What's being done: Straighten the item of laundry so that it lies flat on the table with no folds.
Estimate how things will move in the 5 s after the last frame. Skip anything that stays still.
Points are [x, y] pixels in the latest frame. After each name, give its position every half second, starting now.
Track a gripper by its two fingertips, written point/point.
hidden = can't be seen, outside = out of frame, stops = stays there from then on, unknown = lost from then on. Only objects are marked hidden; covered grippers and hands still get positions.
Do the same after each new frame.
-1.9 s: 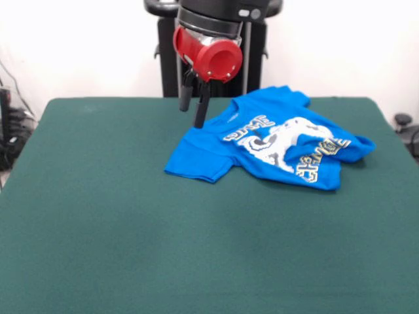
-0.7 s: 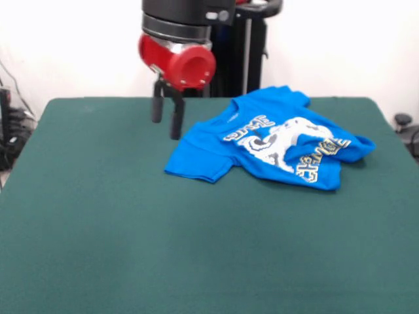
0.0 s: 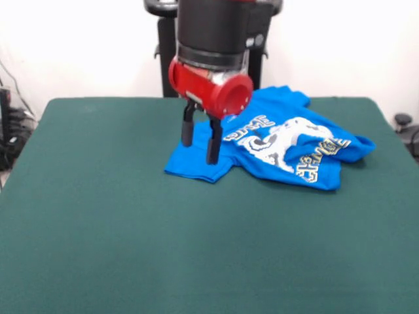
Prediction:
gripper: [209, 162]/[191, 149] [206, 192]/[188, 177] [206, 190]/[188, 175] [195, 168]/[179, 154] [209, 154]/[195, 142] [214, 145]/[214, 145] [229, 159]/[229, 159] [234, 178]/[234, 178] [232, 178]/[232, 178] [214, 148]/[214, 148] [205, 114]/[205, 114]

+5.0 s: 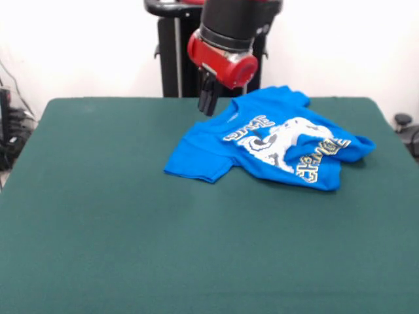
blue printed t-shirt: [271, 140] [271, 140] [271, 140] [271, 140] [271, 140] [269, 141] [252, 147] [236, 151] [229, 153] [226, 153] [225, 153]
gripper: [205, 114]/[205, 114] [207, 130]/[207, 130] [211, 144]/[211, 144] [219, 168]/[219, 168] [219, 168]/[219, 168] [214, 167]/[214, 167] [178, 170]/[178, 170] [152, 174]/[152, 174] [138, 175]/[138, 175] [129, 173]/[129, 173] [119, 165]/[119, 165]

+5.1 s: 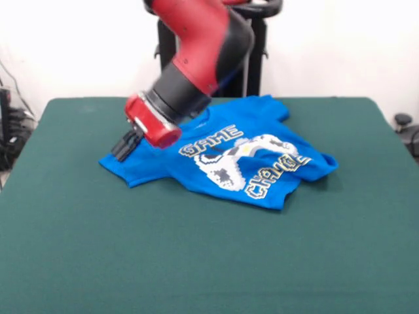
gripper: [117, 159]/[117, 159] [123, 126]/[123, 126] [164, 143]/[164, 143] [227, 161]/[227, 161] [277, 168]/[277, 168] [284, 188]/[284, 188] [252, 202]/[252, 202] [249, 202]/[249, 202] [260, 188]/[260, 188] [267, 184]/[267, 184] [267, 189]/[267, 189]

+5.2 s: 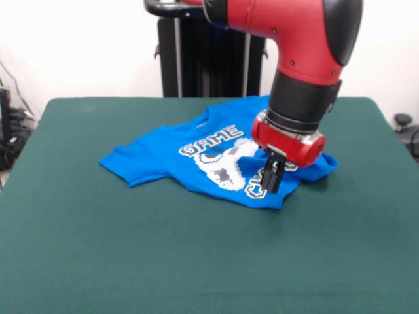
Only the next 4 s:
blue printed t-shirt: [225, 153] [225, 153] [225, 153] [225, 153] [225, 155] [223, 159] [220, 163] [217, 166] [217, 166]
gripper: [270, 192]/[270, 192] [279, 200]/[279, 200] [278, 206]/[278, 206] [277, 206]/[277, 206] [270, 209]/[270, 209] [233, 226]/[233, 226] [204, 233]/[204, 233] [193, 235]/[193, 235] [219, 236]/[219, 236]

